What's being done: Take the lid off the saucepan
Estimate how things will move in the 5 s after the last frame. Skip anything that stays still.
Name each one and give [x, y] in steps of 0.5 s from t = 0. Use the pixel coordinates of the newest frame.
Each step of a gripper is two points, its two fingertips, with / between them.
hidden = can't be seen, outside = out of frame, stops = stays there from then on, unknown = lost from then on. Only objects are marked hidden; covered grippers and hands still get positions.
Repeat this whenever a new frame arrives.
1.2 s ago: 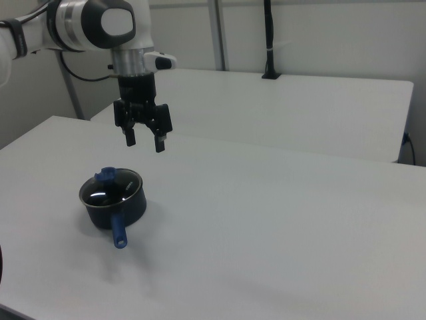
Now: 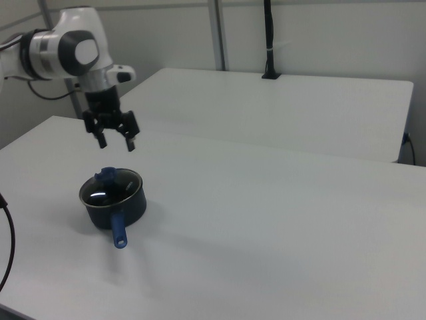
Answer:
glass lid with blue knob: [111, 186] [111, 186] [110, 186] [109, 185] [109, 180] [110, 176] [137, 194] [164, 211] [186, 228] [185, 241] [185, 243]
gripper: [131, 151]/[105, 148] [118, 165]/[94, 163] [118, 172]/[94, 170] [117, 179]/[98, 177] [116, 179]/[100, 178] [119, 168]/[102, 167] [140, 168]/[122, 167] [188, 189]/[170, 186] [197, 222]/[179, 218] [195, 236]/[177, 231] [194, 241]/[177, 237]

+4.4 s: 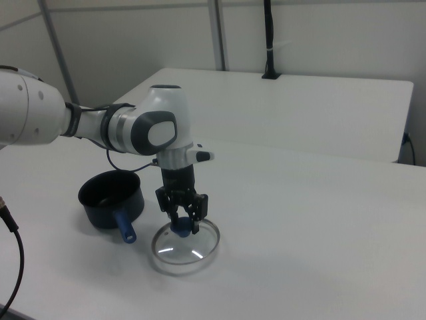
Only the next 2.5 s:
glass lid with blue knob: [185, 240] [185, 243] [185, 246] stops
gripper: [195, 233]/[178, 229] [194, 241]/[177, 236] [197, 241]/[174, 235] [204, 214]/[176, 207] [178, 160]/[153, 154] [158, 144]/[131, 138]

